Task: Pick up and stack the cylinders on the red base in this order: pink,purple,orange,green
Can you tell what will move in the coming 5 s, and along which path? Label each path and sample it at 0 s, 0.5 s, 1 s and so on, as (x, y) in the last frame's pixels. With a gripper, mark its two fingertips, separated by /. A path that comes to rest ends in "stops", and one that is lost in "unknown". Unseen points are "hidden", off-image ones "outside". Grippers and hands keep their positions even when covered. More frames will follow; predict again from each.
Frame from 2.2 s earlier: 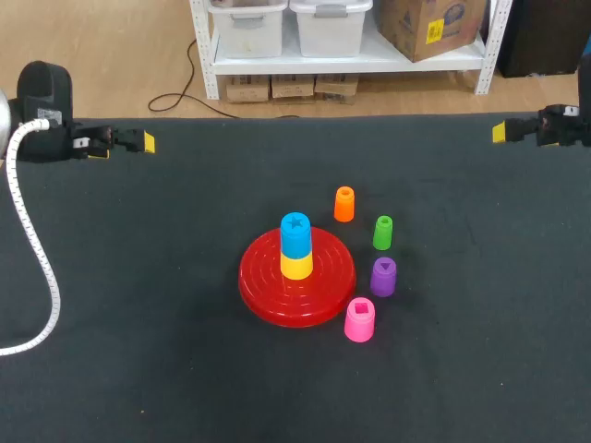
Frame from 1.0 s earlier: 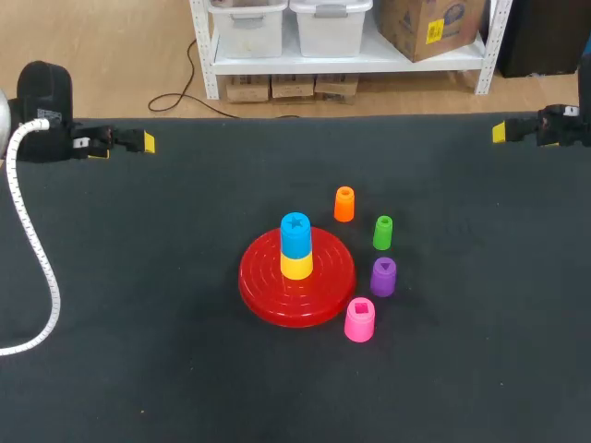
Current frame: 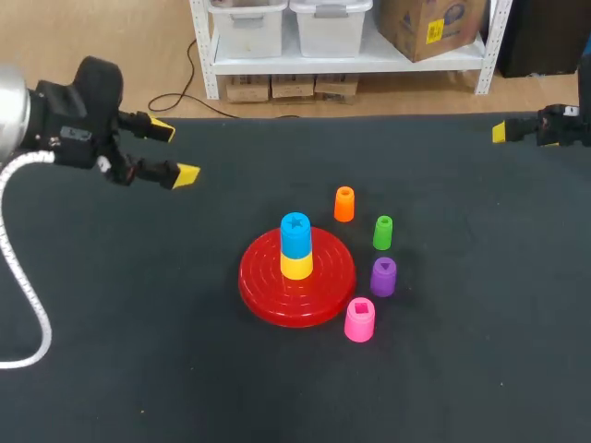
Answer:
robot's left gripper: (171, 136)/(193, 173) (169, 149)/(163, 195) (176, 155)/(159, 198) (178, 154)/(163, 192) stops
robot's right gripper: (496, 136)/(537, 140) (496, 136)/(537, 140) (496, 136)/(537, 140) (496, 136)/(537, 140) (496, 136)/(537, 140) (429, 183)/(466, 164) (390, 237)/(425, 204) (383, 298)/(412, 255) (367, 311)/(394, 267) (354, 319)/(381, 274) (357, 321)/(383, 275)

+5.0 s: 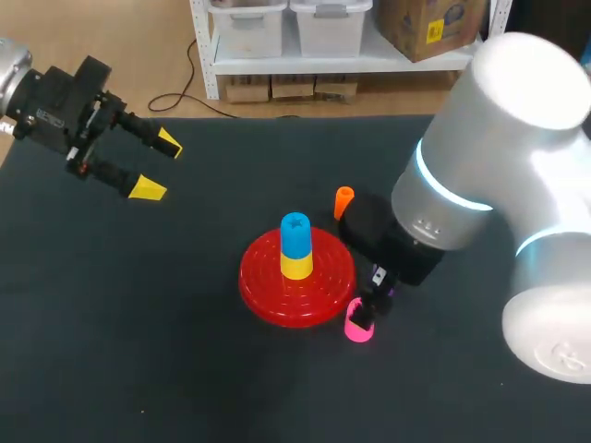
pink cylinder: (359, 319) (359, 319) (359, 319) (359, 319) (359, 319) (343, 269) (326, 218) (307, 209) (292, 206) (295, 212) (294, 216)
robot's right gripper: (357, 321)/(383, 275) (347, 332)/(376, 286) (356, 324)/(376, 291) (356, 321)/(369, 298) (356, 319)/(367, 300) (350, 289)/(362, 271) (323, 216)/(337, 198) (290, 202)/(303, 185) (286, 202)/(299, 185) (289, 208)/(302, 192) (291, 214)/(305, 197)

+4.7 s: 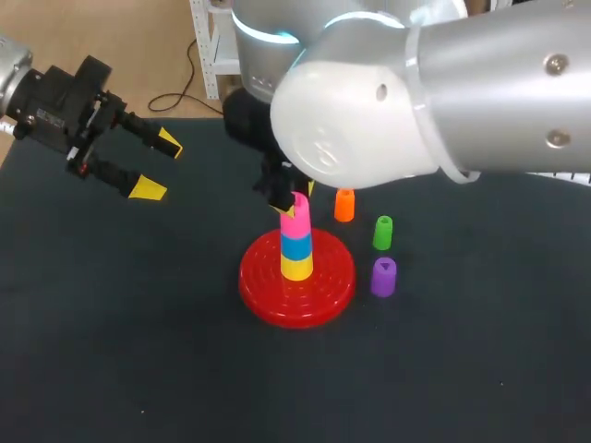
purple cylinder: (383, 277) (383, 277) (383, 277) (383, 277) (383, 277) (383, 277) (383, 277) (383, 277) (383, 277) (384, 279) (359, 230)
robot's right gripper: (289, 212)/(303, 195) (287, 213)/(300, 196) (290, 213)/(304, 195) (282, 207)/(301, 184) (329, 196)/(371, 157) (361, 244)/(404, 210) (368, 271)/(411, 239) (371, 274)/(394, 256) (377, 272)/(395, 259) (379, 272)/(394, 262) (365, 217)/(381, 205)

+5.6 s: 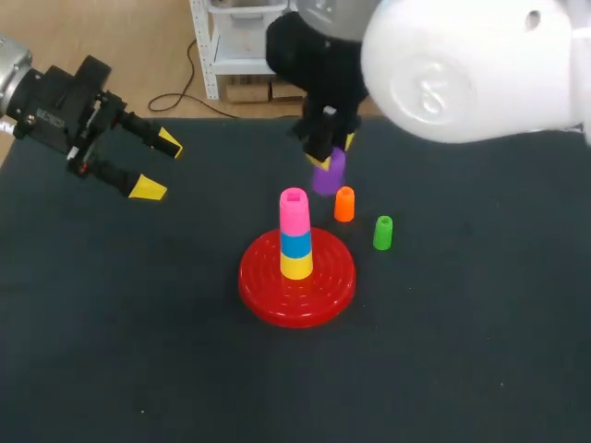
purple cylinder: (329, 172) (311, 179) (296, 186) stops
robot's right gripper: (326, 162)/(341, 147) (295, 174)/(309, 159) (290, 180)/(303, 165) (285, 181)/(298, 166) (278, 178)/(292, 164) (294, 146)/(336, 110) (337, 151)/(382, 121) (329, 177)/(369, 151) (329, 190)/(369, 166) (332, 197)/(372, 172) (335, 198)/(374, 173)

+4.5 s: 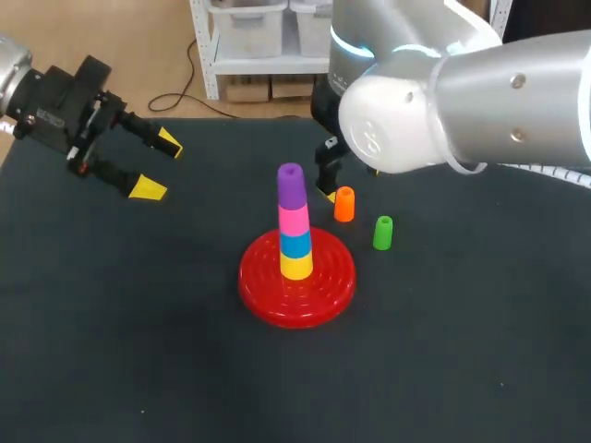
orange cylinder: (344, 204) (344, 204) (344, 204) (344, 204) (344, 204) (344, 205) (342, 188) (333, 172) (319, 164) (305, 156) (298, 155)
robot's right gripper: (332, 197)/(372, 172) (335, 198)/(374, 173) (330, 204)/(371, 179) (338, 197)/(366, 181) (339, 198)/(357, 188) (343, 197)/(355, 190) (344, 192)/(356, 184) (336, 139)/(350, 130) (322, 110)/(337, 99) (301, 147)/(316, 135) (291, 145)/(305, 133)

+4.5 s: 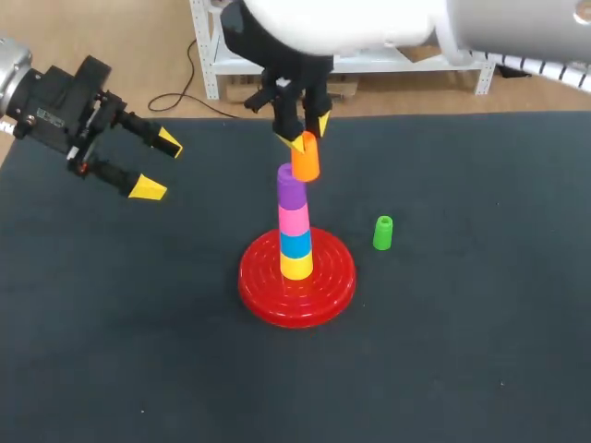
orange cylinder: (305, 156) (298, 155) (291, 154) (289, 156) (290, 160) stops
robot's right gripper: (301, 147)/(316, 135) (291, 145)/(305, 133) (285, 144)/(299, 132) (284, 146)/(297, 134) (286, 152)/(299, 140) (284, 153)/(297, 141) (322, 94)/(373, 71) (366, 163)/(420, 146) (373, 221)/(421, 201) (378, 223)/(401, 212) (376, 227)/(393, 219)

